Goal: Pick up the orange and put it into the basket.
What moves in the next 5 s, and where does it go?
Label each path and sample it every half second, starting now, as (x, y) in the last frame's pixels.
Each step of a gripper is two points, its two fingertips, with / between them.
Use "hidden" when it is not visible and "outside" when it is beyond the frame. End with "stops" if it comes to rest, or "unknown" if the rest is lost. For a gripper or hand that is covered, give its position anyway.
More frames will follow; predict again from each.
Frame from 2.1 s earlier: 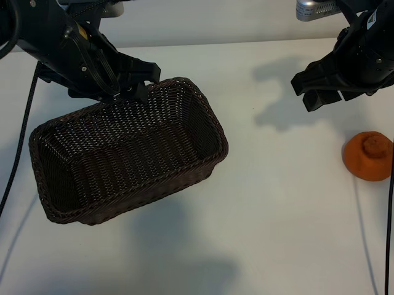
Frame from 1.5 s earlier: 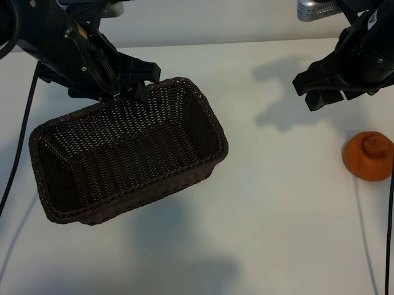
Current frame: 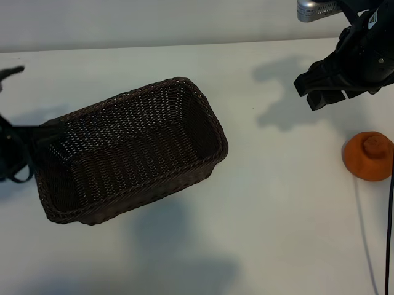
dark brown wicker basket: (129, 151) (129, 151) (129, 151) (130, 150) (141, 157) (131, 159) (139, 132) (146, 105) (182, 94) (207, 104) (211, 114)
robot's left gripper: (4, 169)/(39, 158) (21, 177)/(52, 164) (49, 186)/(78, 175) (57, 192)/(85, 181) (63, 188)/(84, 181) (52, 165)/(71, 156) (65, 143)/(79, 134) (67, 117)/(79, 107) (105, 90)/(116, 80) (143, 109)/(155, 101) (144, 115)/(155, 107)

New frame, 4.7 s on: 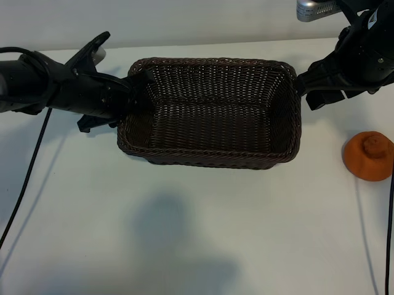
robot's left gripper: (144, 114)/(155, 106) (145, 117)/(157, 108) (138, 120)/(164, 104) (98, 98)/(127, 86) (27, 94)/(62, 92) outside outside outside outside outside outside

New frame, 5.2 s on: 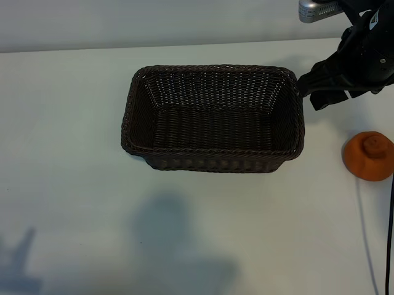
orange: (369, 156) (369, 156) (369, 156) (369, 156) (369, 157) (369, 154) (380, 120) (390, 86) (338, 88) (265, 97) (233, 108)
robot's right gripper: (318, 104)/(349, 93) (318, 103)/(349, 93) (336, 101)/(368, 93) (360, 138)/(391, 135) (354, 145)/(384, 142) (357, 158)/(378, 157) (370, 147)/(376, 147) outside (338, 79)/(345, 78) (257, 84)/(263, 82) (227, 104)/(232, 101)

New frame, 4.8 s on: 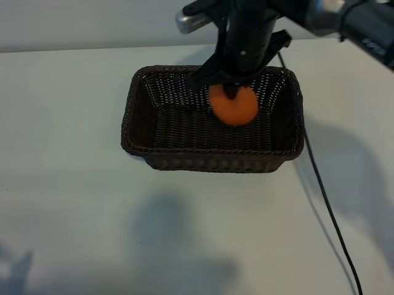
orange: (233, 103) (232, 120) (227, 128) (223, 128) stops
robot's right gripper: (229, 93)/(234, 91) (227, 124)/(232, 122) (212, 109)/(230, 100) (219, 67)/(247, 55) (358, 9)/(390, 5) outside outside outside outside outside outside

